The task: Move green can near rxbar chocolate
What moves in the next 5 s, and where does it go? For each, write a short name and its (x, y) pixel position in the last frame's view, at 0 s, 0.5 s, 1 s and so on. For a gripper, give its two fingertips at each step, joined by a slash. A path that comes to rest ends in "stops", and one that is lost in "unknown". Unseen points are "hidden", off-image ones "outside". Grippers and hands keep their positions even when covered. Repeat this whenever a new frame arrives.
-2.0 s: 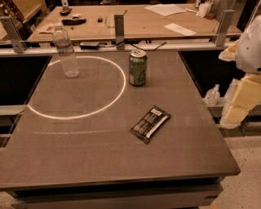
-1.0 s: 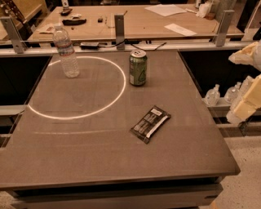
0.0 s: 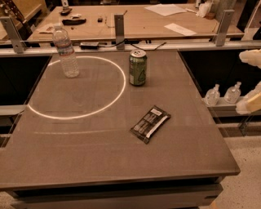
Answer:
robot gripper: (239, 109)/(241, 56) (233, 108)/(239, 56) (226, 102)/(232, 54) (218, 93)/(222, 50) (211, 88)/(213, 49) (205, 86)/(207, 50) (187, 82)/(191, 51) (182, 84)/(186, 54) (176, 85)/(180, 58) (168, 86)/(173, 59) (157, 84)/(162, 57)

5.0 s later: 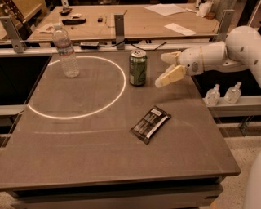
green soda can: (138, 68) (138, 68) (138, 68) (138, 68) (138, 68) (143, 66) (149, 65) (157, 69) (164, 78) (173, 88) (178, 91)
robot gripper: (157, 84)/(162, 57) (148, 83)/(153, 56) (138, 82)/(142, 57) (133, 78)/(138, 58) (128, 73)/(134, 58) (135, 72)/(135, 59) (142, 71)/(137, 60) (150, 75)/(144, 64) (156, 84)/(151, 73) (164, 94)/(159, 82) (170, 98)/(166, 84)

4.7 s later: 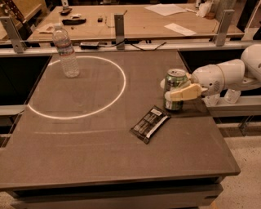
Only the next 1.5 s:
green soda can: (175, 90) (180, 92) (181, 94) (180, 97)
robot gripper: (167, 96)/(162, 84) (171, 99)/(167, 85) (172, 104)/(168, 87) (171, 110)/(167, 89)

